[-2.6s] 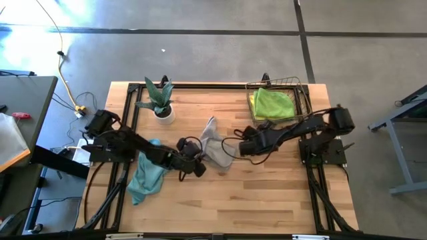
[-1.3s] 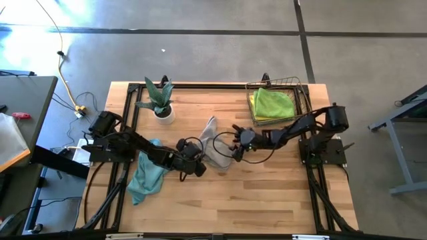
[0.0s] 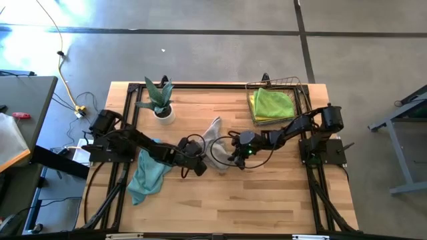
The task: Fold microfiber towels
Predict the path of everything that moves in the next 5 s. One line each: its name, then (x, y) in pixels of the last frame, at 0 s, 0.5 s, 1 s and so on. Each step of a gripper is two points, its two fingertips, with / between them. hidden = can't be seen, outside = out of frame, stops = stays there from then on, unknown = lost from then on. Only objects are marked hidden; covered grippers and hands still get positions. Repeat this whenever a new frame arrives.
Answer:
gray microfiber towel: (216, 146) (216, 145) (216, 141) (218, 138) (220, 136) (221, 133) (218, 130) (215, 126) (210, 120) stops
robot's left gripper: (204, 152)/(206, 155) (204, 148)/(207, 151) (205, 137)/(207, 141) (209, 129)/(212, 134) (211, 130)/(213, 134) (201, 134)/(204, 138) (211, 133)/(213, 137) (207, 118)/(211, 121) (204, 119)/(207, 123) (195, 131)/(198, 135) (195, 131)/(195, 132)
robot's right gripper: (228, 160)/(228, 159) (225, 154)/(225, 154) (228, 139)/(228, 139) (227, 127)/(227, 127) (227, 123)/(227, 123) (229, 117)/(229, 117) (223, 113)/(223, 113) (218, 109)/(218, 109) (212, 102)/(212, 102) (216, 93)/(216, 93) (215, 102)/(215, 102)

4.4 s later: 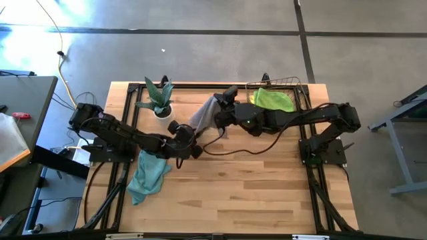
gray microfiber towel: (208, 119) (208, 120) (206, 121) (199, 125) (200, 129) (202, 130) (206, 137) (208, 143) (208, 148) stops
robot's left gripper: (197, 129)/(200, 133) (195, 132)/(195, 132) (189, 130)/(189, 130) (175, 126)/(175, 126) (176, 129)/(176, 129) (172, 100)/(172, 100) (181, 139)/(181, 139) (188, 179)/(188, 179) (190, 167)/(190, 167) (189, 148)/(189, 148) (189, 139)/(189, 139)
robot's right gripper: (215, 94)/(215, 94) (214, 101)/(214, 101) (220, 101)/(220, 101) (219, 95)/(219, 95) (225, 114)/(225, 114) (222, 93)/(222, 93) (231, 126)/(231, 126) (237, 166)/(237, 166) (234, 153)/(234, 153) (235, 143)/(235, 143) (235, 133)/(235, 133)

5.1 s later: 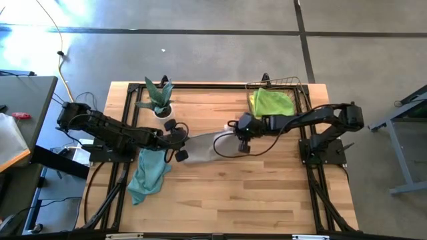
gray microfiber towel: (210, 147) (211, 146) (211, 145) (212, 145) (214, 145) (216, 146) (214, 152) (212, 158) (216, 158) (213, 160) (210, 164)
robot's left gripper: (189, 138)/(189, 138) (188, 134)/(188, 134) (188, 132)/(188, 132) (187, 130)/(189, 134) (190, 144)/(191, 149) (192, 145)/(193, 150) (191, 160)/(192, 165) (190, 160)/(192, 164) (195, 163)/(196, 168) (189, 159)/(190, 164) (185, 172)/(186, 177)
robot's right gripper: (235, 135)/(235, 135) (235, 136)/(235, 134) (238, 137)/(240, 132) (233, 140)/(234, 136) (235, 152)/(237, 148) (240, 161)/(241, 156) (232, 146)/(234, 141) (240, 154)/(242, 149) (247, 150)/(249, 145) (255, 146)/(259, 140) (238, 154)/(242, 149)

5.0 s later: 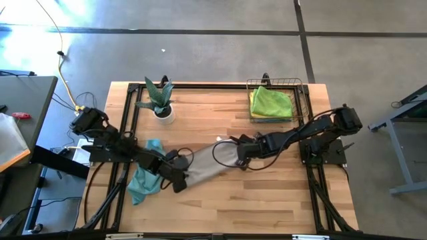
gray microfiber towel: (210, 164) (204, 169) (204, 170) (205, 170) (209, 166) (211, 164) (212, 163) (218, 162) (232, 159) (228, 161) (218, 165)
robot's left gripper: (185, 172)/(186, 177) (180, 179)/(181, 184) (178, 180)/(180, 185) (179, 178)/(181, 183) (185, 171)/(186, 176) (188, 167)/(190, 172) (191, 166)/(192, 171) stops
robot's right gripper: (239, 154)/(243, 148) (226, 157)/(230, 152) (238, 159)/(242, 154) (238, 157)/(242, 153) (236, 155)/(240, 152) (232, 156)/(235, 153) (234, 155)/(234, 155) (242, 154)/(242, 154) (255, 146)/(255, 146) (243, 152)/(243, 152) (230, 157)/(230, 157)

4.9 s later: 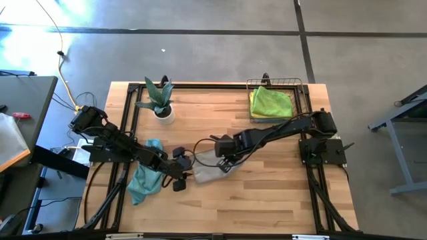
gray microfiber towel: (218, 165) (225, 164) (231, 163) (228, 163) stops
robot's left gripper: (193, 169)/(193, 174) (198, 163)/(199, 169) (198, 163)/(199, 169) (197, 163)/(197, 169) (197, 163)/(197, 169) (197, 163)/(197, 169) (197, 163)/(197, 169) (197, 163)/(197, 169) (197, 163)/(197, 168) (197, 162)/(198, 167) (207, 160)/(208, 166)
robot's right gripper: (229, 157)/(229, 157) (246, 150)/(246, 150) (238, 152)/(238, 152) (228, 159)/(228, 159) (222, 160)/(225, 158) (226, 156)/(231, 152) (234, 147)/(238, 142) (219, 175)/(223, 170) (223, 162)/(227, 157) (219, 182)/(223, 176) (227, 170)/(231, 165)

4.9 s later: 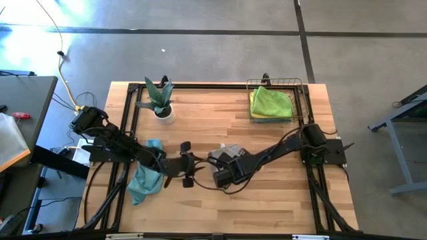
gray microfiber towel: (227, 163) (226, 164) (226, 164) (225, 164) (224, 180) (224, 188) (226, 184) (227, 183) (224, 176) (233, 163) (234, 159)
robot's left gripper: (205, 160)/(205, 166) (220, 157)/(221, 162) (223, 159)/(224, 164) (214, 157)/(216, 162) (212, 169)/(214, 174) (214, 177)/(215, 182) (218, 165)/(219, 171) (219, 170)/(219, 175) (213, 179)/(213, 185) (215, 166)/(217, 171) (226, 155)/(226, 160)
robot's right gripper: (227, 169)/(231, 164) (238, 168)/(241, 163) (251, 158)/(255, 153) (236, 167)/(241, 162) (232, 176)/(237, 171) (240, 162)/(243, 157) (239, 182)/(245, 178) (237, 187)/(242, 184) (231, 173)/(235, 168) (243, 150)/(245, 144) (250, 149)/(254, 145)

